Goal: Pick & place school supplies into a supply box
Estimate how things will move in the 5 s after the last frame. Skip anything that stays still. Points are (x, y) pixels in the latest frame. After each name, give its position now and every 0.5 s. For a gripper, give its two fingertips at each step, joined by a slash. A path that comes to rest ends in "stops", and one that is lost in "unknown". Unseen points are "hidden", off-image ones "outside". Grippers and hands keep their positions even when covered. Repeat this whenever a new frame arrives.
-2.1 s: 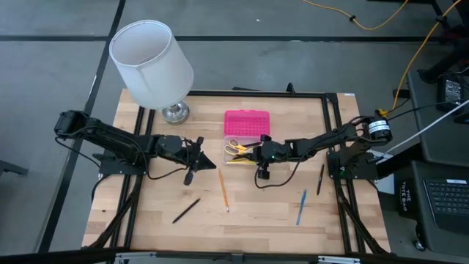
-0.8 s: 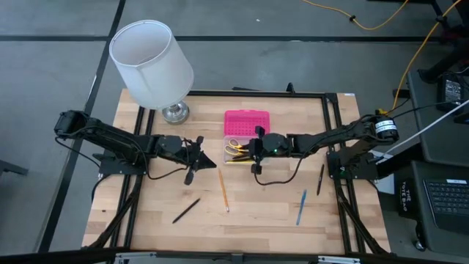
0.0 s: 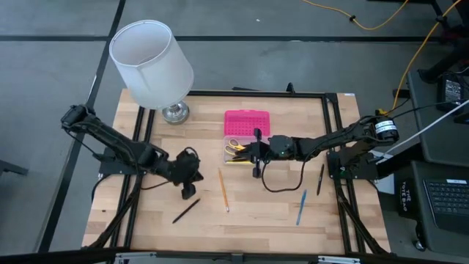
black pen: (186, 210) (186, 210) (186, 210) (186, 210) (186, 210) hidden hidden hidden hidden hidden (211, 211)
robot's left gripper: (203, 178)/(203, 178) (191, 205)/(191, 205) (187, 213)/(187, 213) (190, 211)/(190, 211) (187, 209)/(191, 213) (187, 208)/(192, 213) (184, 210)/(189, 215) (184, 210)/(189, 215) (192, 215)/(193, 216) (200, 216)/(200, 217) (209, 212)/(210, 213)
robot's right gripper: (235, 154)/(235, 153) (236, 154)/(236, 154) (236, 160)/(235, 158) (237, 164)/(237, 162) (238, 165)/(238, 163) (238, 166)/(238, 165) (238, 167)/(238, 166) (238, 167)/(238, 165) (238, 171)/(238, 169) (242, 178)/(242, 176) (247, 176)/(247, 174)

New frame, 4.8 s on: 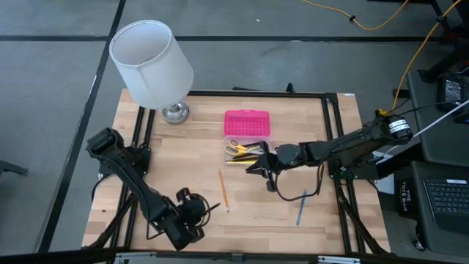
black pen: (205, 212) (221, 210) (225, 196) (229, 180) (235, 161) (239, 157) (244, 156) (248, 157) stops
robot's left gripper: (205, 212)/(205, 213) (221, 211)/(221, 212) (230, 195)/(230, 195) (234, 181)/(234, 182) (232, 164)/(232, 165) (233, 152)/(233, 153) (241, 150)/(241, 151) (245, 153)/(245, 153) (241, 154)/(241, 157) (242, 151)/(242, 154) (231, 149)/(231, 149)
robot's right gripper: (246, 172)/(246, 171) (249, 172)/(249, 170) (249, 167)/(249, 165) (249, 161)/(249, 160) (250, 157)/(250, 155) (255, 147)/(255, 145) (261, 148)/(262, 147) stops

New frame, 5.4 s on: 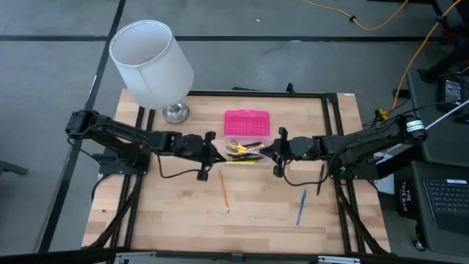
robot's left gripper: (226, 161)/(226, 161) (227, 168)/(227, 168) stops
robot's right gripper: (260, 152)/(260, 151) (265, 161)/(266, 160) (281, 182)/(281, 182) (297, 194)/(297, 194) (298, 202)/(298, 202) (298, 203)/(299, 203) (303, 205)/(303, 205) (306, 205)/(306, 205) (302, 207)/(307, 205) stops

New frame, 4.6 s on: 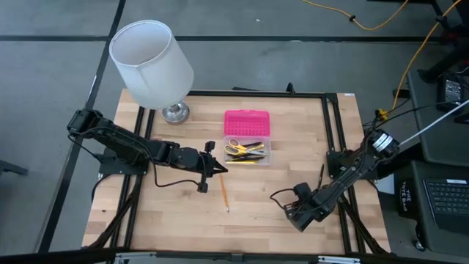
blue pen: hidden hidden hidden hidden hidden hidden (282, 194) (272, 184) (256, 168) (249, 155) (254, 153)
robot's right gripper: (299, 209)/(305, 207) (299, 207)/(305, 205) (301, 206)/(303, 205) (301, 206)/(303, 205) (296, 204)/(298, 203) (289, 200)/(290, 198) (283, 197)/(284, 195) (270, 187)/(271, 185) (254, 169)/(255, 167) (252, 154)/(252, 152) (257, 153)/(257, 151)

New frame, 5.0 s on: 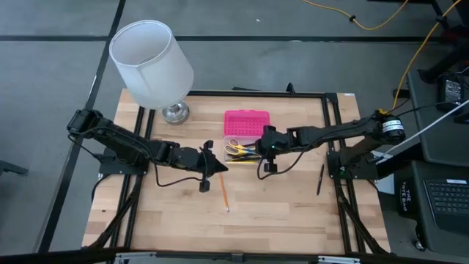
robot's right gripper: (257, 153)/(257, 151) (254, 155)/(254, 153) (253, 155)/(253, 153) (251, 155)/(251, 153) (252, 155)/(252, 153) (252, 157)/(252, 152) (253, 157)/(254, 152) (272, 169)/(274, 164) (301, 173)/(305, 169) (311, 173)/(315, 169) (318, 177)/(323, 175)

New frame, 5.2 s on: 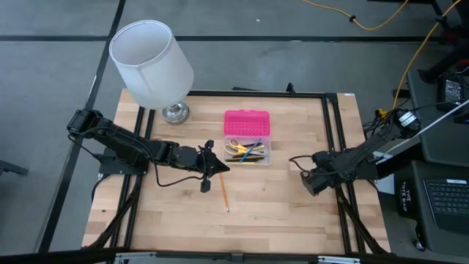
robot's right gripper: (317, 176)/(322, 175) (320, 179)/(325, 179) (319, 184)/(325, 183) (317, 183)/(322, 182) (317, 183)/(322, 182) (307, 182)/(312, 181) (302, 182)/(305, 182) (301, 183)/(304, 181) (301, 182)/(305, 180) (296, 179)/(300, 177) (296, 179)/(300, 177)

